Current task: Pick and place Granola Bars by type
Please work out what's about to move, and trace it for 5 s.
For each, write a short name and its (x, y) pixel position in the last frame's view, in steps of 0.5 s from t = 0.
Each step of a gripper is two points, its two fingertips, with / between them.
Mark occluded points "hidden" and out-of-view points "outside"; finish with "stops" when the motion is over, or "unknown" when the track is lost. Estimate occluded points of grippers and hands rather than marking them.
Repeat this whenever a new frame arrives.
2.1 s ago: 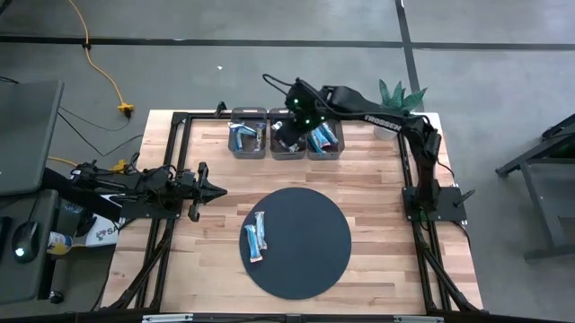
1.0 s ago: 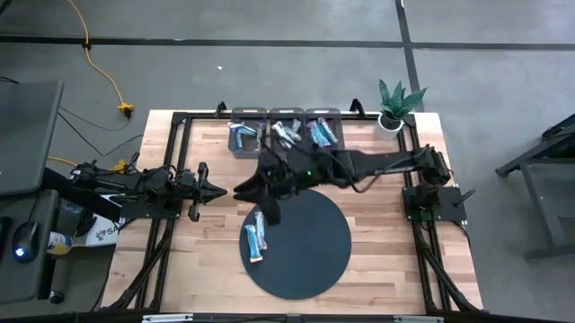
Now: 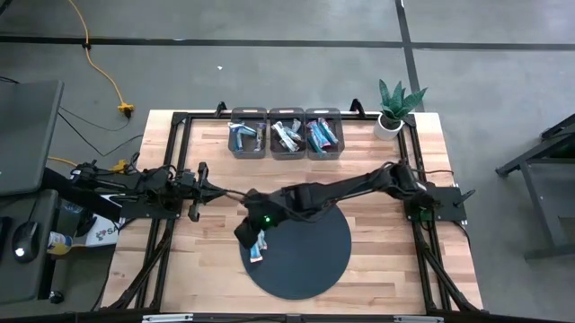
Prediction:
silver and blue granola bar: (261, 231) (261, 231) (261, 231) (261, 231) (261, 231) (261, 231) (261, 231) (260, 230) (258, 227) (253, 215) (254, 183)
right gripper: (243, 226)/(249, 231) (252, 231)/(260, 233) (255, 231)/(265, 231) (255, 229)/(265, 228) (255, 229)/(265, 228) (256, 230)/(265, 227) (257, 229)/(264, 227) (257, 228)/(263, 226) (255, 226)/(261, 223) (250, 215)/(256, 213) (250, 180)/(255, 181)

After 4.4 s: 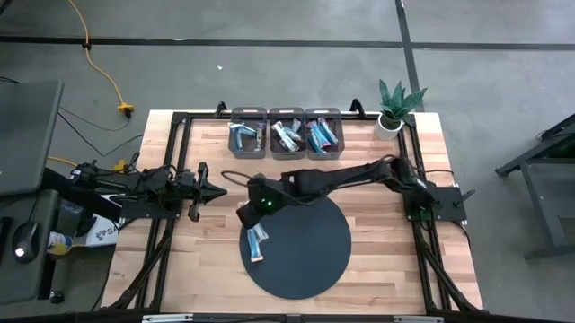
silver and blue granola bar: (253, 222) (254, 189) (255, 157) (261, 119) (283, 90) (290, 106) (287, 126) (285, 134) (286, 137) stops
right gripper: (250, 222)/(256, 219) (250, 187)/(255, 187) (250, 153)/(254, 155) (256, 114)/(259, 118) (279, 88)/(284, 90) (287, 105)/(293, 105) (284, 124)/(290, 124) (281, 131)/(288, 130) (279, 132)/(289, 130) (278, 133)/(290, 130) (265, 103)/(276, 105)

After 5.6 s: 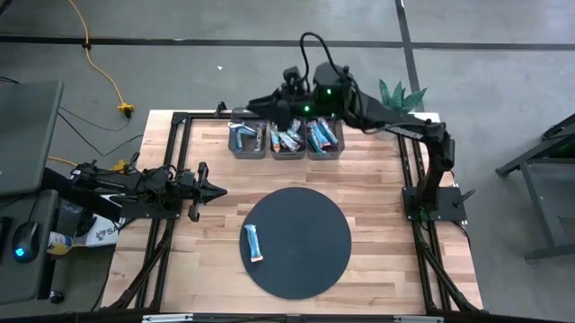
right gripper: (248, 101)/(246, 109) (238, 145)/(238, 156) (234, 180)/(232, 194) (229, 206)/(231, 219) (237, 223)/(245, 229) (243, 235)/(256, 236) (247, 240)/(261, 239) stops

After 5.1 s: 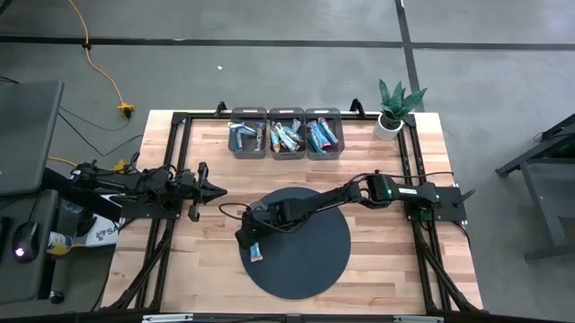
blue granola bar: (253, 243) (253, 243) (252, 242) (247, 237) (257, 234) (263, 187) (274, 119) (288, 87) (286, 117) (285, 130) (284, 133)
right gripper: (250, 241)/(256, 240) (250, 241)/(256, 239) (249, 240)/(255, 239) (243, 236)/(250, 234) (252, 232)/(258, 230) (257, 183)/(262, 184) (270, 115)/(273, 118) (286, 86)/(291, 86) (284, 115)/(290, 115) (282, 127)/(289, 127) (280, 130)/(289, 130)

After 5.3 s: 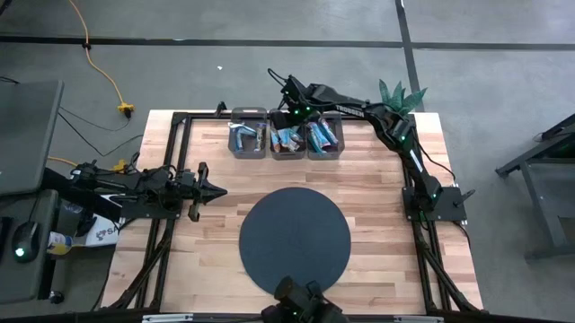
right gripper: (279, 131)/(288, 131) (278, 117)/(290, 119) (292, 96)/(302, 101) (328, 100)/(334, 105) (365, 105)/(367, 109) (407, 115)/(408, 118) (417, 140)/(418, 143) (404, 145)/(404, 148) (391, 150)/(390, 152) (379, 157)/(379, 160) (365, 167)/(365, 169)

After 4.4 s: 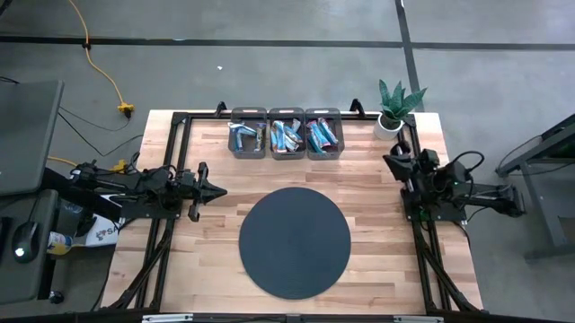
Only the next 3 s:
right gripper: (383, 155)/(382, 158) (367, 165)/(367, 167) (359, 177)/(359, 179) stops

